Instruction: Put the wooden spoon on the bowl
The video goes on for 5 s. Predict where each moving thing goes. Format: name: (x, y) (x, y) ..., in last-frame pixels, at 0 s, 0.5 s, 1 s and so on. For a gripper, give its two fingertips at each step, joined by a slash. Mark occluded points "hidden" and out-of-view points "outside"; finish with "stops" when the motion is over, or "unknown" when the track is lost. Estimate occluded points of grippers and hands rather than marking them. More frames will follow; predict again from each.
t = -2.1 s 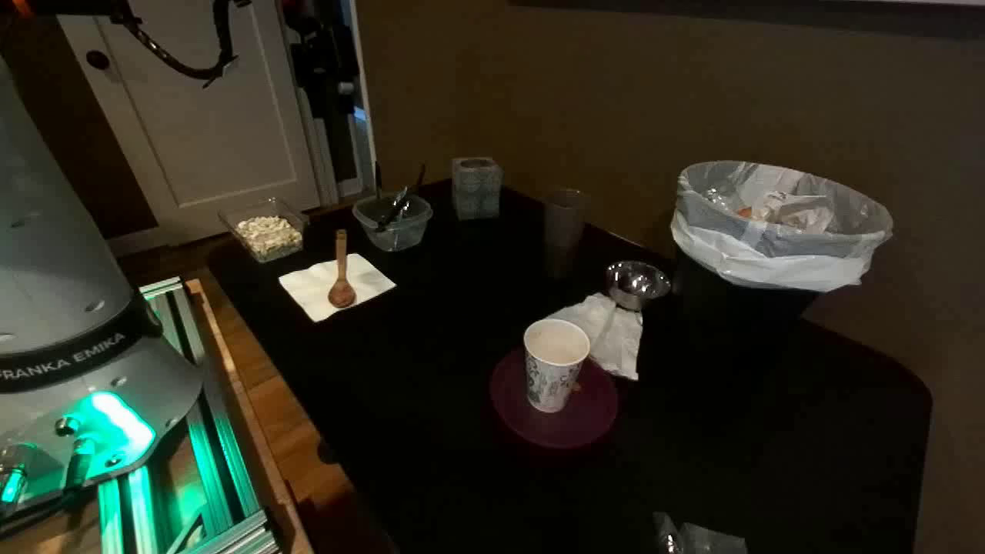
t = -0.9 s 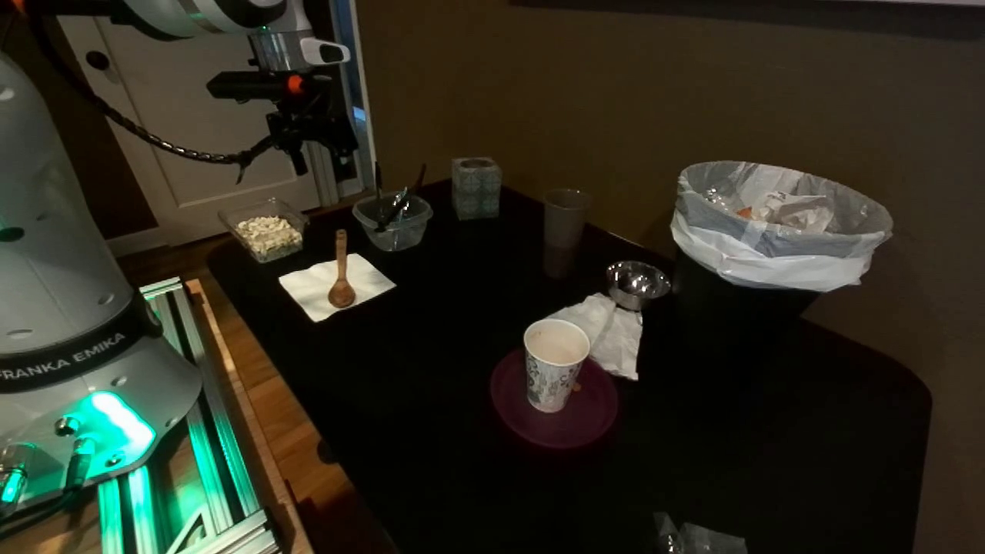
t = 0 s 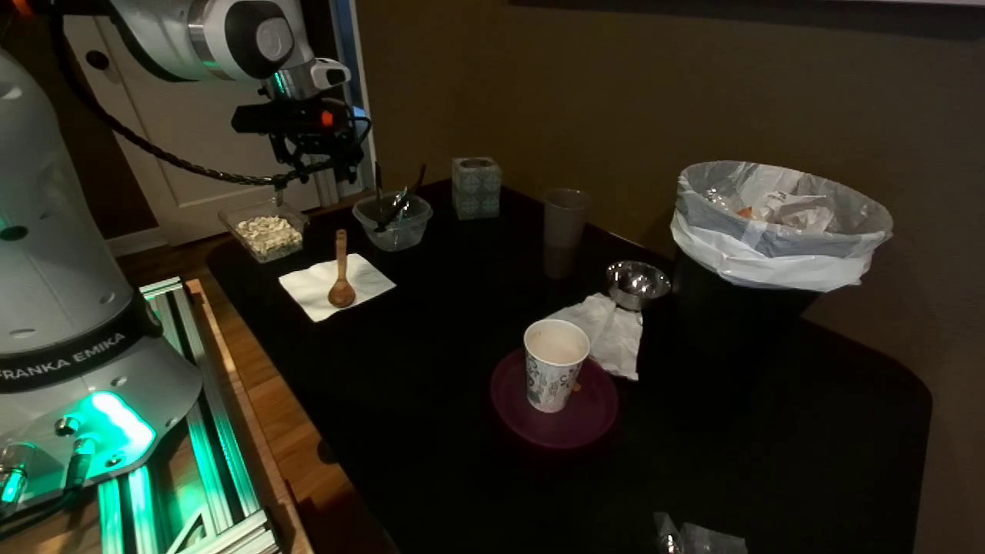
wooden spoon: (342, 274) (342, 274) (342, 274) (342, 274) (342, 274) (342, 274) (342, 274) (342, 274) (340, 272) (342, 268) (342, 245)
gripper: (352, 180)/(308, 180) (355, 189)/(310, 191) (351, 231)/(305, 233) (358, 239)/(313, 240) (344, 259)/(320, 259) (344, 264)/(323, 264) (350, 265)/(336, 265) (351, 269)/(334, 269) (348, 268)/(340, 269) (352, 262)/(345, 262) (340, 245)/(332, 246)

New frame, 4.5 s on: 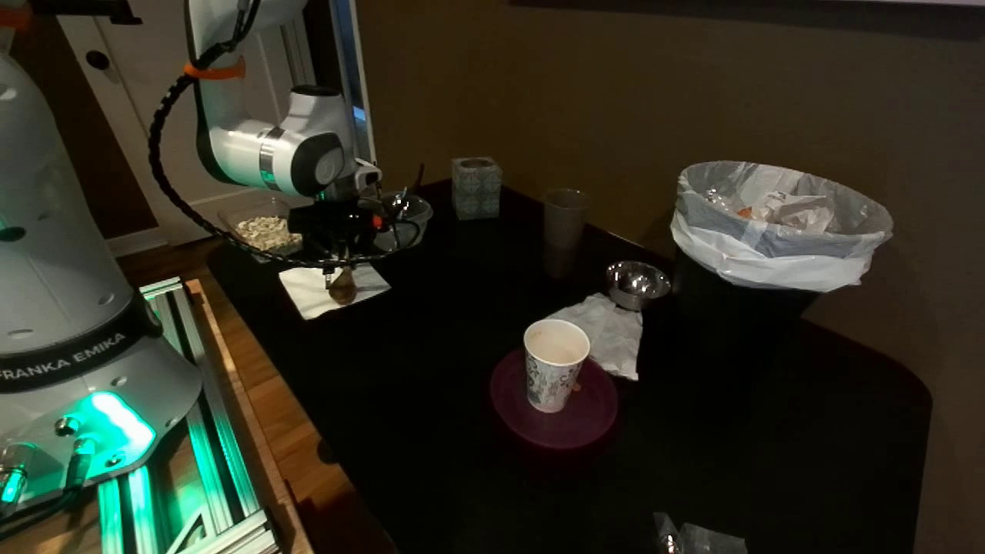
wooden spoon: (342, 269) (342, 246) (343, 223) (347, 187) (351, 149) (364, 144) (376, 155) (381, 172) (386, 189) stops
gripper: (352, 263)/(345, 263) (340, 246)/(332, 247) (352, 216)/(345, 217) (346, 192)/(338, 193) (361, 140)/(353, 142) (366, 141)/(359, 143) (385, 167)/(378, 169) (393, 192)/(386, 193) stops

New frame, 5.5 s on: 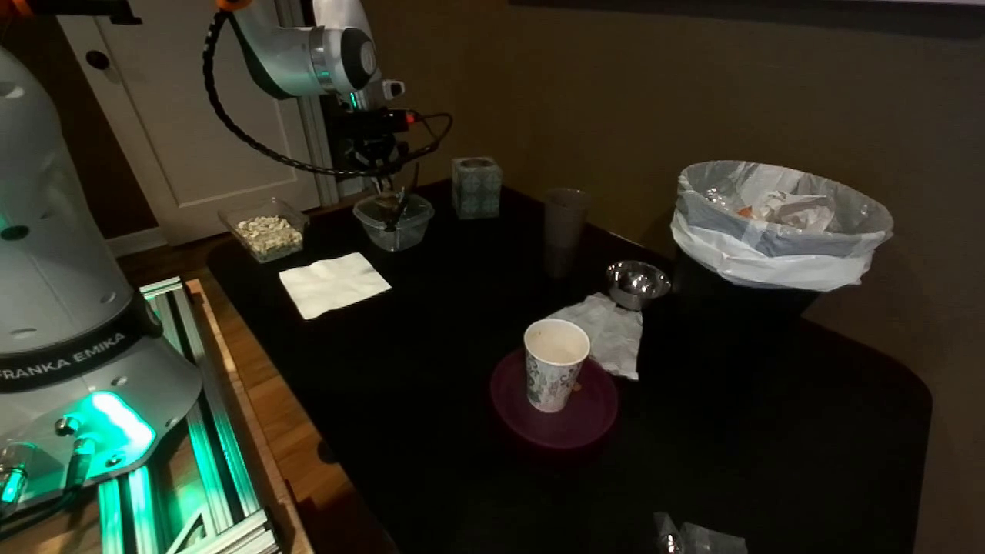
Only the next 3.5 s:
wooden spoon: (385, 183) (385, 187) (385, 191) (387, 193) (388, 196) (386, 198) stops
gripper: (391, 187)/(384, 189) (393, 190)/(386, 191) (392, 194)/(385, 196) (394, 194)/(387, 195) (395, 196)/(388, 197) (401, 196)/(383, 198) (413, 178)/(375, 183) (401, 153)/(362, 159)

